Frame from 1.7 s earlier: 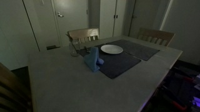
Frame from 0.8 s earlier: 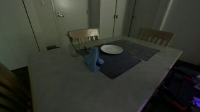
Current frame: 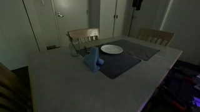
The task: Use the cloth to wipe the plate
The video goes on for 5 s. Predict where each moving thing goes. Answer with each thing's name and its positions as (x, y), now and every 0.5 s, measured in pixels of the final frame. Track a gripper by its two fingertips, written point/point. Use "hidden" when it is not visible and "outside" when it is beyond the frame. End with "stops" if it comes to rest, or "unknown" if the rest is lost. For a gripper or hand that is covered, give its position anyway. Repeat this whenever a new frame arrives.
gripper: (137, 10)/(134, 7) (124, 21)/(120, 20) (113, 27)/(107, 27) (106, 35)/(100, 37) (107, 36)/(100, 38) (104, 42)/(96, 44) (100, 48)/(91, 50) (100, 52)/(90, 54) (98, 53)/(90, 55) (95, 57)/(93, 57) (93, 54)/(92, 54)

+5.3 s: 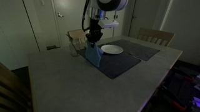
blue cloth: (94, 54) (101, 46) (108, 39) (114, 35) (116, 46) (116, 47) (115, 48) (113, 49) (112, 49) (111, 50) (110, 50)
gripper: (94, 47)/(93, 47) (99, 37)/(99, 37) (107, 28)/(106, 29) (114, 30)/(113, 30) (116, 42)/(116, 42) (115, 43)/(114, 44) (113, 44)/(113, 45) (111, 48)/(110, 48) (108, 50)/(107, 50) (106, 50)/(105, 50) (106, 49)/(105, 49)

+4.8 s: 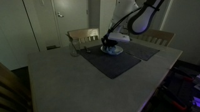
blue cloth: (111, 50) (109, 49) (108, 50) (110, 49) (112, 49) (115, 49) (116, 49) (115, 50) (113, 50) (112, 50) (116, 50)
gripper: (106, 50)/(105, 50) (105, 47)/(104, 47) (105, 50)/(104, 50) (106, 48)/(106, 48) (109, 47)/(108, 47) (111, 47)/(110, 47) (112, 48)/(111, 48) (111, 49)/(110, 49) (109, 50)/(108, 50) (109, 50)/(108, 50) (113, 51)/(112, 51)

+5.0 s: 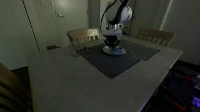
blue cloth: (116, 50) (119, 49) (116, 49) (112, 50) (110, 51) (112, 50) (115, 49) (114, 49) (111, 50) stops
gripper: (113, 51)/(112, 51) (115, 48)/(114, 48) (114, 48)/(113, 48) (109, 49)/(108, 49) (106, 50)/(106, 50) (110, 48)/(109, 48) (112, 47)/(111, 46) (112, 47)/(111, 47) (109, 49)/(108, 48) (106, 50)/(105, 50) (108, 49)/(107, 49)

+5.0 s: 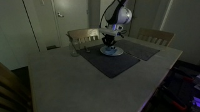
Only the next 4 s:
blue cloth: (111, 50) (110, 50) (108, 50) (106, 50) (97, 50) (93, 55) (93, 60) stops
gripper: (108, 49)/(107, 49) (111, 48)/(110, 48) (110, 49)/(109, 49) (104, 47)/(104, 47) (97, 44)/(96, 44) (91, 47)/(90, 46) (95, 55)/(94, 55) (95, 60)/(92, 59) (96, 53)/(87, 50)

